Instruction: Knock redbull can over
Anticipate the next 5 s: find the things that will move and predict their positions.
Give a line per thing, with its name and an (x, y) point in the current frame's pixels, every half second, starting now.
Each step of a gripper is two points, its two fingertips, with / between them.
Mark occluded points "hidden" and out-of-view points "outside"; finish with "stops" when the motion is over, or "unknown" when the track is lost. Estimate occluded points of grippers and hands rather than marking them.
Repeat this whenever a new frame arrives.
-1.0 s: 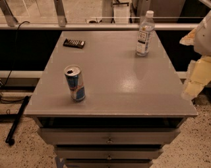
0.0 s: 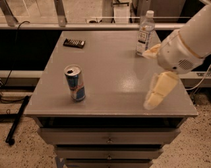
blue and silver Red Bull can: (75, 83) (75, 83) (75, 83) (73, 84) (71, 84) (73, 80) (84, 68) (94, 61) (104, 62) (104, 67) (104, 75)
robot gripper: (148, 107)/(143, 54) (111, 113)/(107, 62) (82, 115)/(80, 64) (73, 106)/(75, 69) (65, 97)/(69, 73) (63, 87)/(69, 72) (75, 75)/(79, 62) (87, 69)/(89, 56) (99, 71)/(99, 58) (100, 78)/(100, 64) (102, 88)/(100, 65)

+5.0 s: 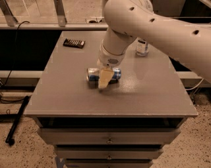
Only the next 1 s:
robot gripper: (102, 88)/(100, 65) (106, 93)/(103, 57) (115, 90)/(110, 51)

